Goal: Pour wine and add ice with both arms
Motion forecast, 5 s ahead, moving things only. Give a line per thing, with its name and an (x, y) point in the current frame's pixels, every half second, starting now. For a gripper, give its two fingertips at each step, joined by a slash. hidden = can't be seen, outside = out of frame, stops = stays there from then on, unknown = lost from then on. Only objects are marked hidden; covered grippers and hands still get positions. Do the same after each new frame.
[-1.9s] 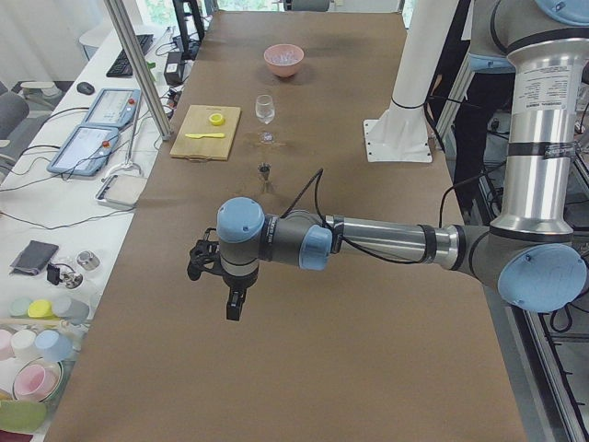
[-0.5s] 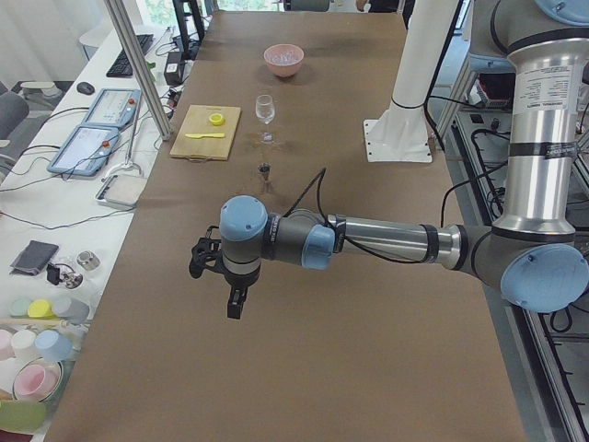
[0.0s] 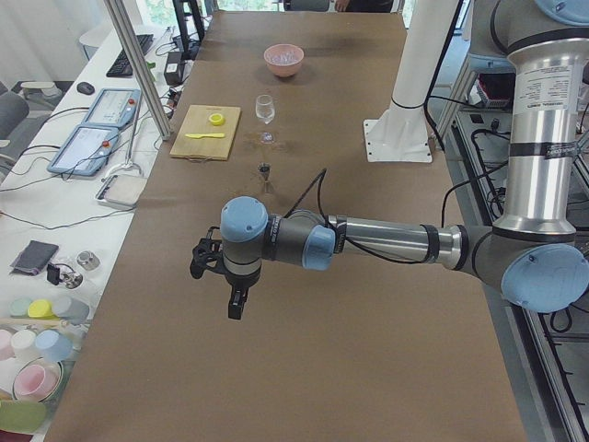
robot's left gripper: (238, 313)/(246, 280) (232, 304)/(243, 273) (226, 289)/(239, 259) (216, 266)/(230, 238) (228, 213)/(234, 187) (259, 169)/(259, 148) (287, 155)/(283, 137) (298, 160)/(294, 143) (300, 170)/(294, 153) (292, 173)/(286, 158) (288, 178)/(282, 163)

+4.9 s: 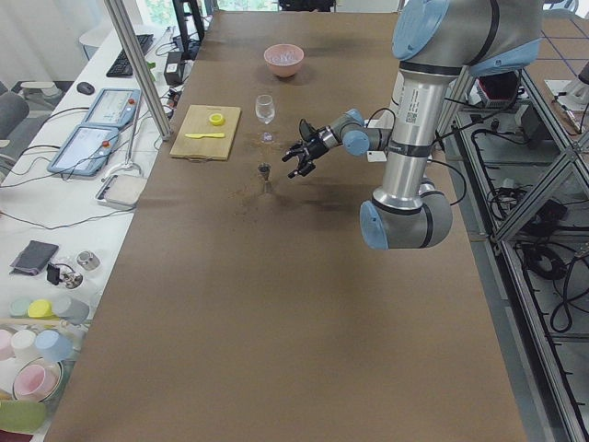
steel jigger: (265, 179) (265, 179) (265, 179) (265, 179) (265, 179) (265, 179) (265, 179) (265, 179) (265, 172) (265, 161) (264, 141)
robot's left gripper: (289, 177)/(283, 162) (283, 182)/(278, 168) (274, 183)/(268, 169) (267, 186)/(261, 172) (264, 188)/(259, 176) (260, 185)/(257, 175) (260, 188)/(257, 179) (260, 189)/(257, 181) (260, 186)/(258, 181) (259, 172)/(258, 168) (258, 148)/(258, 144)

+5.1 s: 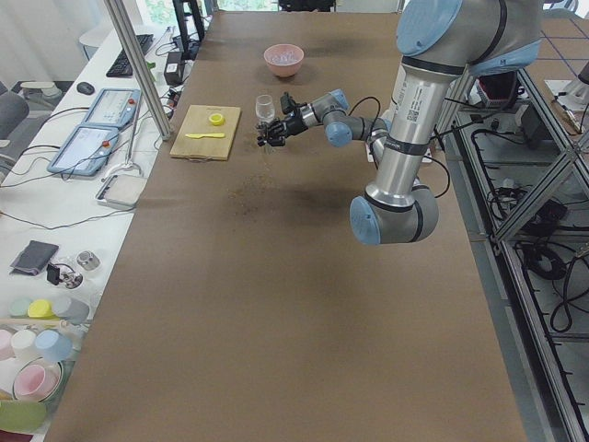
steel jigger: (264, 138) (263, 131) (261, 125) (262, 118) (264, 113) (267, 111) (269, 109) (272, 104) (274, 101) stops
robot's left gripper: (258, 146)/(258, 142) (256, 139)/(256, 135) (254, 131)/(255, 127) (255, 122)/(256, 118) (257, 120)/(259, 117) (258, 116)/(260, 113) (262, 116)/(264, 113) (264, 113)/(266, 111) (269, 112)/(272, 110) (271, 109)/(274, 107) (270, 106)/(273, 105)

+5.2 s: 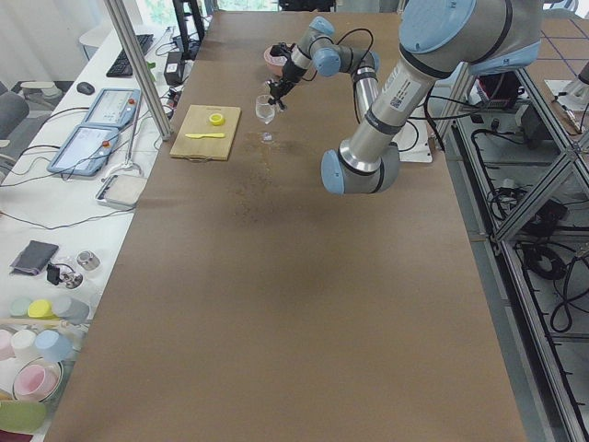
steel jigger: (275, 96) (274, 95) (273, 95) (270, 93) (268, 90) (265, 88) (264, 88) (264, 87) (263, 87) (263, 87) (249, 102)
robot's left gripper: (270, 105)/(273, 104) (270, 106)/(273, 106) (269, 103)/(273, 104) (266, 100)/(270, 102) (262, 100)/(267, 102) (260, 97)/(264, 99) (258, 96)/(262, 99) (258, 96)/(262, 99) (259, 94)/(263, 96) (258, 96)/(262, 97) (245, 109)/(249, 109)

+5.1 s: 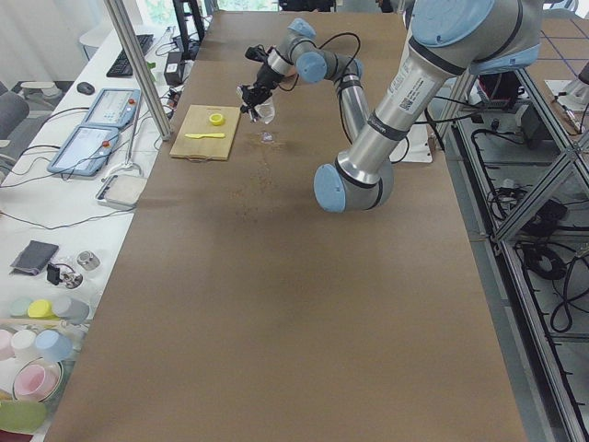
steel jigger: (248, 104) (237, 133) (237, 155) (237, 176) (234, 191) (229, 198) (235, 203) (241, 205) (245, 206) (248, 203) (251, 195)
robot's left gripper: (243, 111)/(247, 112) (231, 139)/(235, 138) (230, 170)/(234, 167) (233, 188)/(235, 183) (226, 204)/(227, 199) (223, 209)/(223, 204) (229, 212)/(229, 206) (230, 215)/(230, 209) (235, 214)/(234, 209) (241, 209)/(242, 205) (244, 200)/(244, 195)

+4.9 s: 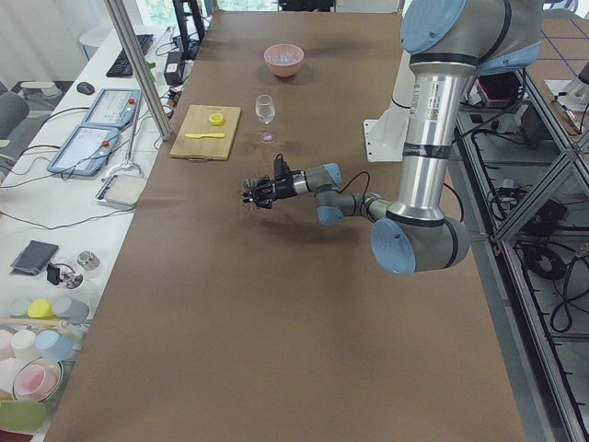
robot's left gripper: (244, 200)/(244, 195) (245, 200)/(245, 196) (246, 203)/(246, 198) (247, 205)/(247, 200) (247, 206)/(248, 200) (248, 208)/(248, 200) (250, 212)/(250, 195) (255, 213)/(256, 194) (266, 211)/(268, 191) (278, 200)/(280, 180) (273, 192)/(276, 172)

